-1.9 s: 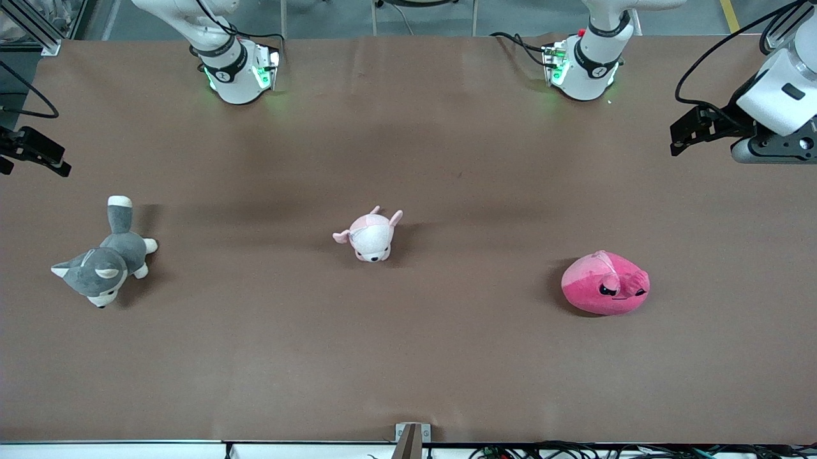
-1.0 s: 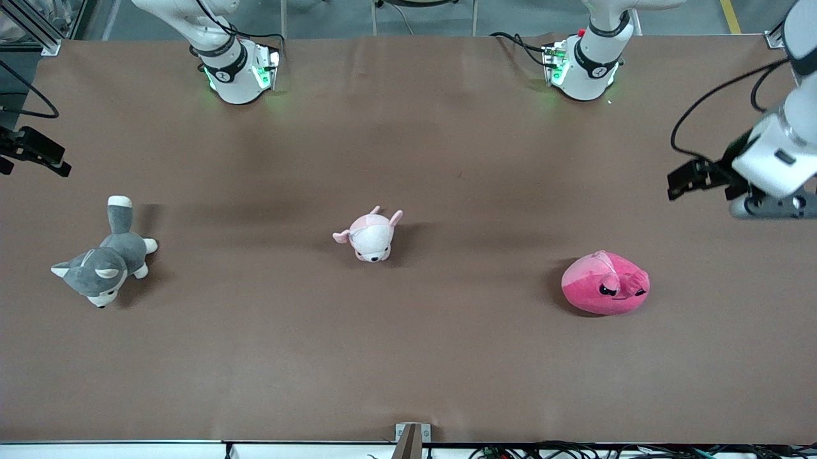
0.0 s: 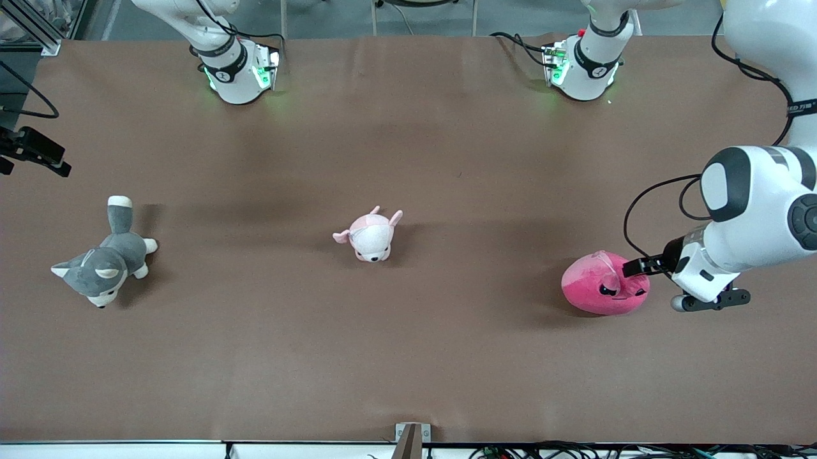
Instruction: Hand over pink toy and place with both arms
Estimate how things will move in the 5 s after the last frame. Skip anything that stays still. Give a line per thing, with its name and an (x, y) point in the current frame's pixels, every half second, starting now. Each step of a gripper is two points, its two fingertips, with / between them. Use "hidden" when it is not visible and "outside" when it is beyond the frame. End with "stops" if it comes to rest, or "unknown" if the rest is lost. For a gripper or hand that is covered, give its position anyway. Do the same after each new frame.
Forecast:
round hot-pink plush toy: (605, 283) (604, 283) (604, 283) (597, 273) (545, 235) (458, 180) (414, 167) (378, 161) (344, 156) (339, 164) (334, 171)
robot's left gripper: (627, 274)/(660, 269) (635, 280)/(658, 276) (630, 283)/(637, 281) (622, 269)/(625, 268) (568, 211)/(572, 210) (470, 149)/(473, 149) (397, 128)/(401, 127) (376, 132)/(380, 132) (350, 126)/(353, 126) (345, 131)/(348, 130) (337, 148)/(340, 148)
robot's right gripper: (11, 170)/(65, 172) (11, 170)/(65, 172) (12, 170)/(65, 172) (14, 170)/(68, 172) (55, 174)/(102, 172) (131, 191)/(154, 185) (183, 185)/(205, 179) (209, 154)/(233, 149) (252, 144)/(278, 138) (278, 143)/(305, 138) (286, 137)/(313, 135)

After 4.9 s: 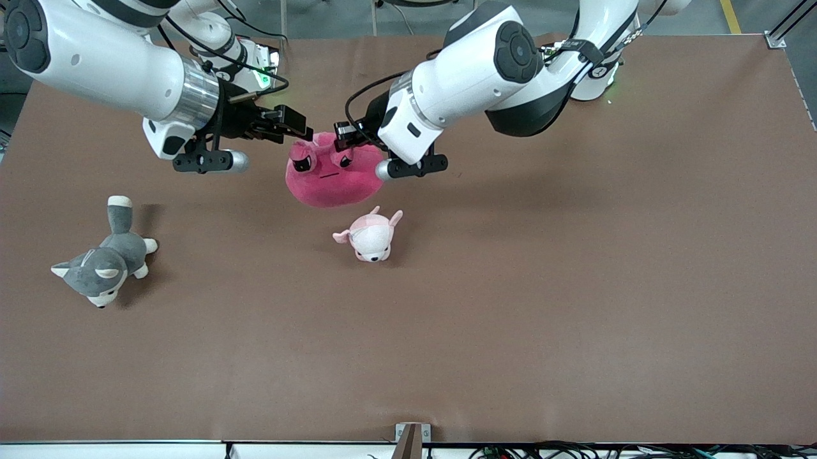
round hot-pink plush toy: (334, 171) (334, 172) (334, 173) (337, 172) (338, 171) (328, 174) (291, 193) (256, 224) (239, 242) (234, 248) (234, 250)
robot's left gripper: (337, 147)/(340, 147) (336, 148)/(339, 148) (335, 148)/(339, 148) (335, 148)/(339, 148) (335, 148)/(339, 148) (334, 148)/(340, 148) (351, 171)/(386, 168) (457, 236)/(501, 229) (604, 253)/(654, 251) (654, 227)/(714, 224) (665, 183)/(726, 181)
robot's right gripper: (285, 138)/(312, 135) (284, 141)/(312, 139) (285, 148)/(313, 147) (289, 153)/(314, 152) (301, 153)/(305, 153) (301, 153)/(305, 153) (289, 160)/(293, 160) (218, 202)/(221, 203) (201, 227)/(204, 228) (196, 235)/(199, 236) (201, 239)/(204, 240)

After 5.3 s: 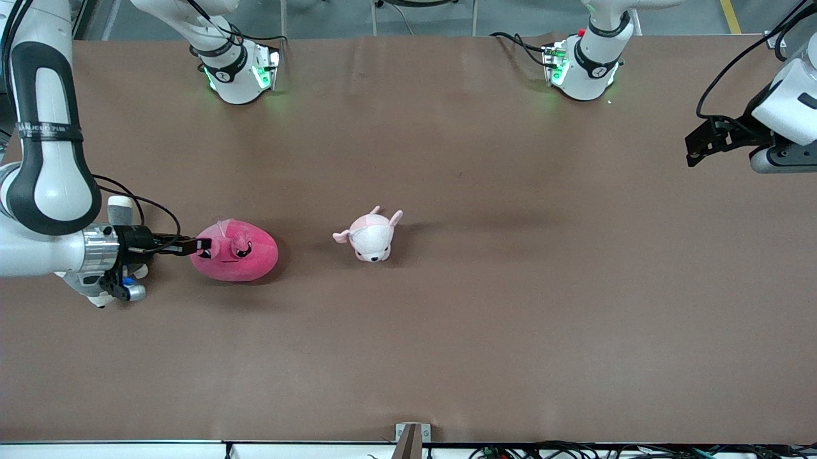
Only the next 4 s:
robot's left gripper: (691, 163)/(748, 162) (679, 158)/(736, 158) (680, 163)/(738, 163) (679, 172)/(735, 172) (675, 172)/(729, 169) (676, 168)/(729, 165) (680, 158)/(733, 155) stops
robot's right gripper: (207, 242)/(209, 243) (210, 245)/(212, 246) (206, 250)/(211, 252) (132, 256)/(161, 259) (58, 229)/(107, 229) (8, 193)/(63, 196) outside/(47, 175) (10, 172)/(64, 175) (21, 161)/(74, 165)

